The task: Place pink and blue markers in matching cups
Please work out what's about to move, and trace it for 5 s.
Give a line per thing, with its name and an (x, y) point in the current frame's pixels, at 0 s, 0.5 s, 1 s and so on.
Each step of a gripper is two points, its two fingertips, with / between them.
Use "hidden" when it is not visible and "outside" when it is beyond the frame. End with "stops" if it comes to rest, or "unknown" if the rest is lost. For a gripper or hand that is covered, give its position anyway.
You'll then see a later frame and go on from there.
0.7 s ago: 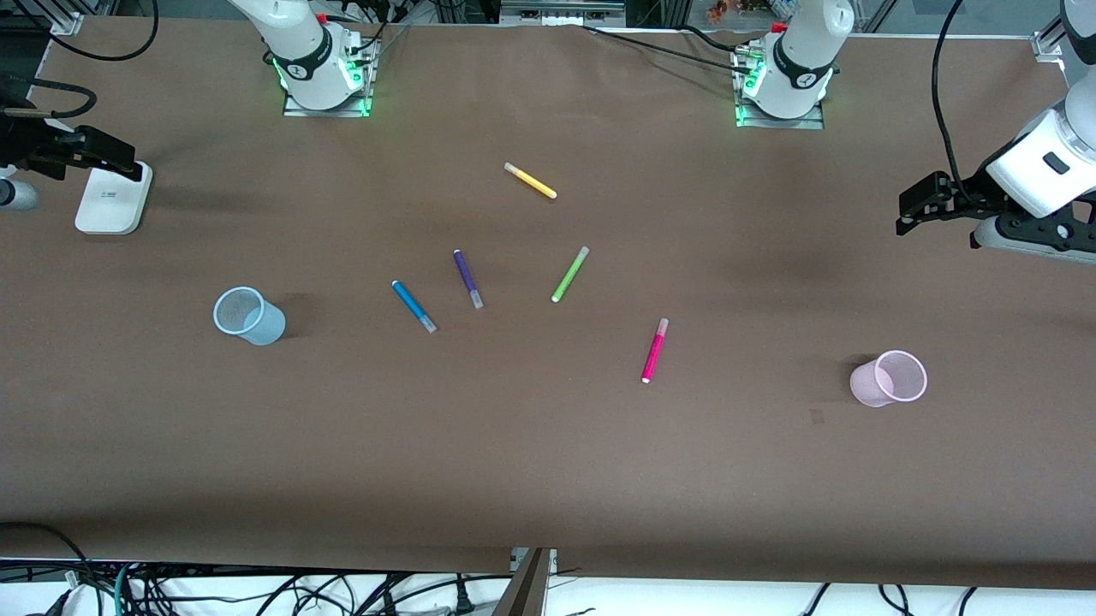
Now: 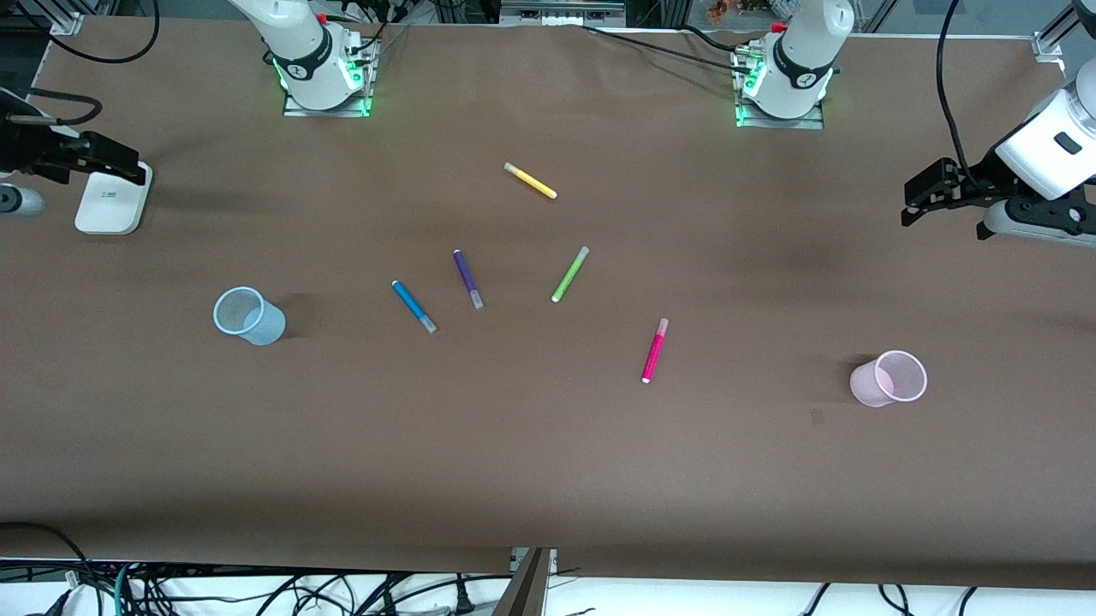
pink marker: (654, 351) (654, 351) (654, 351) (654, 351) (654, 351) (654, 351) (660, 354) (695, 341) (794, 301) hidden hidden
robot's left gripper: (905, 220)/(974, 232) (902, 220)/(971, 232) (859, 245)/(924, 260) (746, 312)/(798, 330) (652, 320)/(696, 335) (642, 323)/(681, 336) (658, 334)/(667, 337) (685, 324)/(694, 326) (797, 262)/(807, 265) (933, 288)/(944, 294) (975, 331)/(984, 339)
robot's right gripper: (70, 178)/(140, 179) (134, 221)/(197, 219) (232, 278)/(290, 268) (333, 308)/(382, 291) (387, 332)/(431, 312) (397, 340)/(439, 321) (405, 333)/(438, 317) (408, 332)/(437, 317) (424, 327)/(431, 323) (389, 338)/(395, 332) (327, 317)/(332, 308)

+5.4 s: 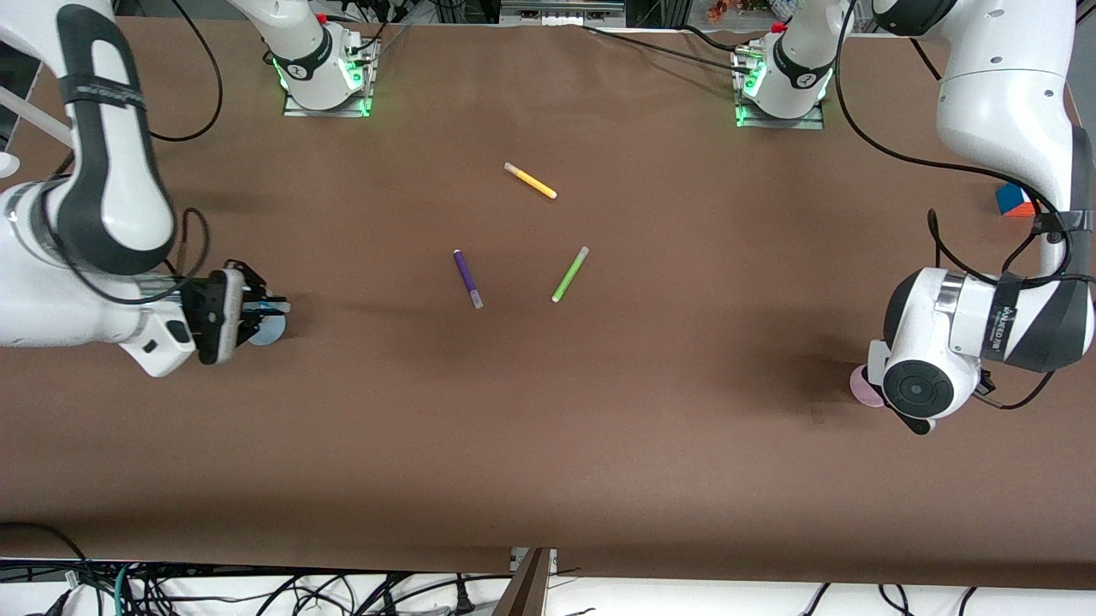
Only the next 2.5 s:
robot's left gripper: (956, 348)/(964, 355) (928, 346)/(950, 367) (918, 335)/(969, 375) (869, 292)/(938, 311) (864, 247)/(934, 261) (872, 228)/(940, 240)
robot's right gripper: (279, 311)/(280, 301) (263, 309)/(262, 299) (253, 304)/(252, 296) (244, 322)/(242, 284) (207, 311)/(228, 271) (189, 291)/(238, 271)

